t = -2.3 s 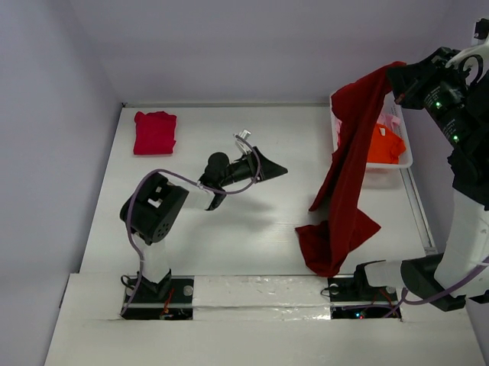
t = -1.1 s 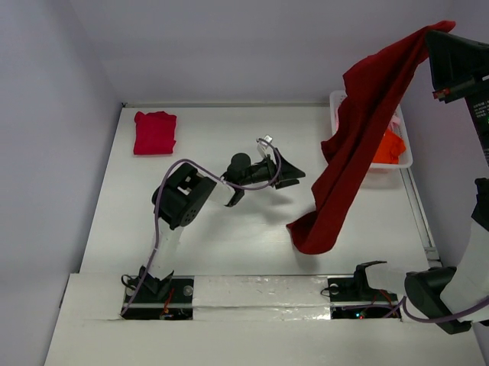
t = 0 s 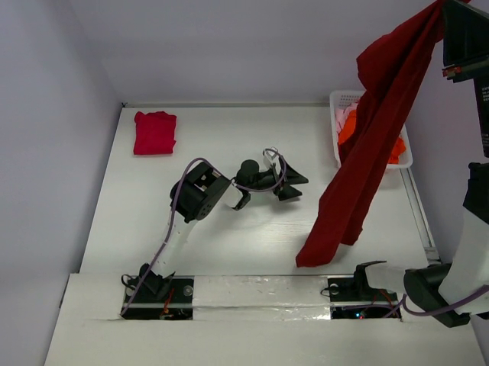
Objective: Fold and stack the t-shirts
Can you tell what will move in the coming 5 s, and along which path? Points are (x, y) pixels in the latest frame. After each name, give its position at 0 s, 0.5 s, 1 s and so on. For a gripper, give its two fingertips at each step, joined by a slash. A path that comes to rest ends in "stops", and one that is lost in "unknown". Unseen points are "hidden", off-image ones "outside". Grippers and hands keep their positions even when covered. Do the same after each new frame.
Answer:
dark red t-shirt: (373, 128) (383, 104) (383, 117) (389, 136) (387, 120) (380, 112) (388, 128) (387, 129) (380, 128) (368, 133) (354, 140)
robot's left gripper: (302, 192)/(309, 181) (313, 193)/(319, 181) (322, 191)/(327, 179) (317, 197)/(321, 186) (315, 201)/(318, 192) (335, 211)/(335, 210) (333, 214)/(335, 209) (332, 214)/(338, 200) (340, 219)/(344, 210) (322, 205)/(323, 204) (276, 129)/(276, 129)
robot's right gripper: outside outside outside outside outside outside outside outside outside outside (450, 49)/(450, 49)

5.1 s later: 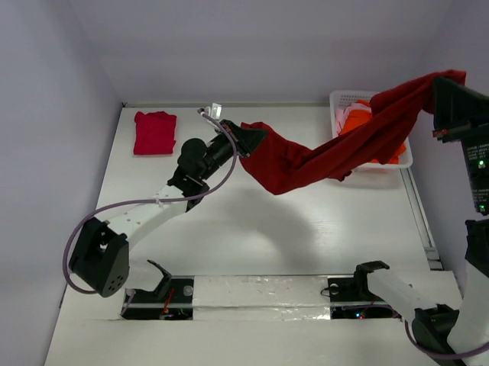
dark red t-shirt: (351, 141) (315, 161) (278, 181) (267, 199) (258, 194) (253, 187) stops
robot's left gripper: (266, 129)/(266, 129) (199, 128)/(200, 127) (172, 144)/(173, 144) (161, 160)/(162, 160) (191, 160)/(192, 160) (206, 155)/(207, 154) (191, 151)/(212, 143) (212, 152)/(232, 145) (219, 155)/(235, 147) (215, 170)/(232, 160) (215, 175)/(231, 165)
robot's right gripper: (442, 71)/(442, 71) (449, 143)/(449, 143) (402, 166)/(402, 166) (404, 167)/(404, 167) (347, 143)/(347, 143) (335, 148)/(335, 148) (333, 151)/(333, 151) (334, 150)/(334, 150) (337, 149)/(337, 149) stops

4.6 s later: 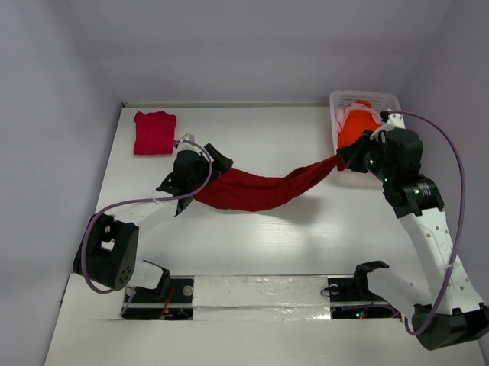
dark red t-shirt: (252, 187) (252, 187) (252, 187) (253, 186) (254, 186) (254, 186) (254, 186) (247, 180) (244, 177) (245, 179) (250, 186)
robot's left gripper: (215, 171)/(231, 161) (215, 175)/(231, 165) (214, 183)/(230, 173) (216, 183)/(229, 175) (210, 178)/(221, 171) (210, 177)/(215, 173) (212, 175)/(213, 174) (197, 145)/(198, 145) (169, 133)/(170, 132) (144, 132)/(145, 131) (134, 136)/(135, 135)
robot's right gripper: (338, 150)/(338, 150) (338, 150)/(338, 150) (338, 150)/(338, 150) (340, 150)/(340, 150) (342, 152)/(342, 152) (342, 152)/(342, 152) (342, 152)/(342, 152) (347, 153)/(347, 153) (348, 159)/(348, 159) (350, 162)/(350, 162) (352, 157)/(352, 157)

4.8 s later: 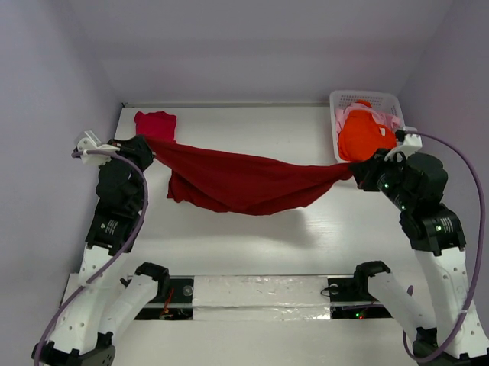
dark red t-shirt: (244, 180) (259, 194) (267, 208) (256, 215) (265, 199) (275, 187) (271, 206) (269, 245) (267, 234) (267, 211) (263, 212)
robot's left gripper: (138, 135)/(139, 134) (121, 135)/(122, 134) (82, 154)/(82, 153) (102, 151)/(103, 151) (132, 140)/(133, 139) (102, 128)/(103, 127) (61, 143)/(62, 142) (39, 167)/(40, 167) (74, 146)/(75, 146) (139, 131)/(140, 130) (144, 133)/(145, 132)
robot's right gripper: (350, 164)/(350, 164) (386, 144)/(386, 144) (423, 177)/(423, 177) (398, 160)/(398, 160) (382, 147)/(382, 147) (436, 144)/(436, 144) (469, 171)/(469, 171) outside (449, 171)/(449, 171) (377, 140)/(377, 140) (352, 153)/(352, 153)

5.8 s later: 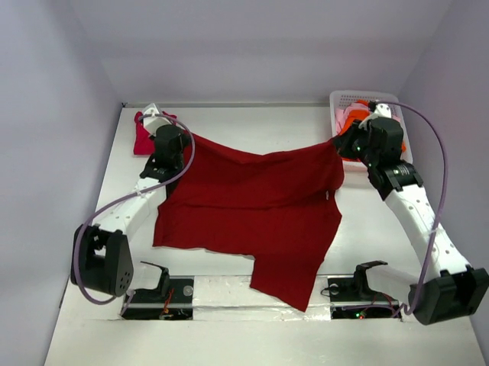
dark red t-shirt: (258, 213) (258, 210) (257, 200) (256, 202) (256, 205) (256, 208) (255, 214) (254, 216) stops
robot's left gripper: (178, 128)/(179, 128) (180, 125)/(181, 124) (176, 113)/(177, 113) (177, 119)/(178, 118) (178, 129)/(179, 128) (176, 133)/(177, 132) (174, 137)/(175, 137) (172, 140)/(173, 139) (172, 142)/(173, 142) (161, 156)/(183, 141) (164, 154)/(185, 140)
robot's right gripper: (334, 138)/(334, 138) (330, 129)/(330, 129) (330, 108)/(330, 108) (327, 115)/(327, 115) (330, 127)/(330, 127) (329, 141)/(329, 141) (323, 153)/(323, 153) (322, 157)/(322, 157) (320, 167)/(320, 167) (312, 164)/(334, 172) (305, 168)/(327, 176)

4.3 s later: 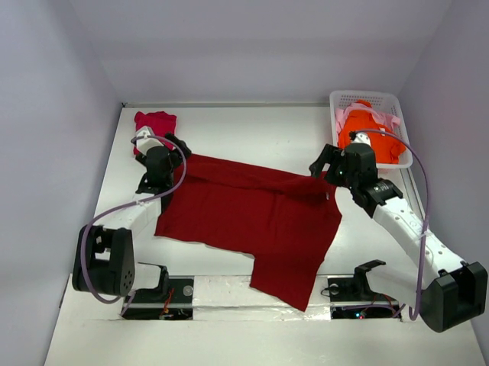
robot's left gripper: (163, 155)/(182, 142) (162, 153)/(183, 139) (168, 153)/(189, 140) (177, 144)/(198, 132) (184, 150)/(204, 140) (191, 149)/(210, 139) (207, 138)/(224, 130) (216, 143)/(233, 135) stops
robot's right gripper: (311, 166)/(331, 172) (309, 164)/(331, 173) (300, 169)/(321, 177) (296, 173)/(316, 182) (293, 179)/(313, 188) (288, 178)/(308, 186) (281, 170)/(300, 177) (278, 172)/(298, 179) (276, 188)/(296, 196) (275, 197)/(295, 205) (278, 183)/(299, 192)

